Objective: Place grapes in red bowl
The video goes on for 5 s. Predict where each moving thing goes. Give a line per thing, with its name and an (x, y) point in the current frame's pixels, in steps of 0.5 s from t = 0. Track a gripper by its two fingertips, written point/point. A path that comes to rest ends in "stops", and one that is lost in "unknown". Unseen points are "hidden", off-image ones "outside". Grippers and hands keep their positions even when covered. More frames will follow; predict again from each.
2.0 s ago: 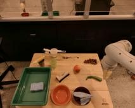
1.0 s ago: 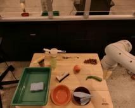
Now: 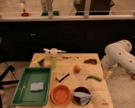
robot's right gripper: (105, 79)/(101, 64) (102, 75)/(99, 61) (99, 69)/(97, 55) (100, 69)/(100, 56) (100, 69)/(100, 56) (99, 65)/(99, 53) (97, 62)/(97, 51) (97, 63)/(97, 52) (97, 64)/(97, 53) (96, 65)/(96, 55) (96, 65)/(96, 55)

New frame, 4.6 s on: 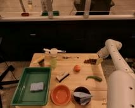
bunch of purple grapes: (91, 62) (91, 62) (91, 62) (91, 62) (90, 62) (90, 62) (90, 62) (89, 61) (89, 60) (89, 59) (89, 59)
robot's right gripper: (96, 65)/(96, 55) (96, 65)/(96, 55) (96, 66)/(96, 56) (97, 67)/(97, 57) (96, 68)/(96, 58) (95, 67)/(95, 61) (95, 64)/(95, 63) (95, 62)/(95, 62) (95, 61)/(95, 61) (94, 60)/(94, 59) (94, 58)/(93, 58)

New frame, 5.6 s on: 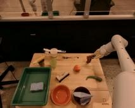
bunch of purple grapes: (90, 58) (88, 58) (86, 60) (84, 62) (81, 65) (81, 67) (81, 67) (75, 67) (69, 67) (68, 71) (66, 76)
robot's right gripper: (94, 57)/(94, 57) (92, 57)/(92, 56) (90, 57)/(90, 57) (87, 59)/(87, 58) (84, 62)/(83, 61) (83, 63)/(83, 62) (83, 63)/(83, 62) (77, 63)/(77, 63) (71, 63)/(70, 62) (69, 67)/(68, 67) (67, 72)/(66, 71)

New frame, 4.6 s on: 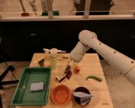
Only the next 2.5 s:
bunch of purple grapes: (68, 72) (66, 77) (66, 77) (66, 78) (62, 83) (61, 88)
robot's right gripper: (69, 68)/(68, 67) (67, 73)/(66, 72) (66, 73)/(66, 73) (66, 74)/(65, 73) (63, 79)/(62, 79) (61, 84)/(60, 84)

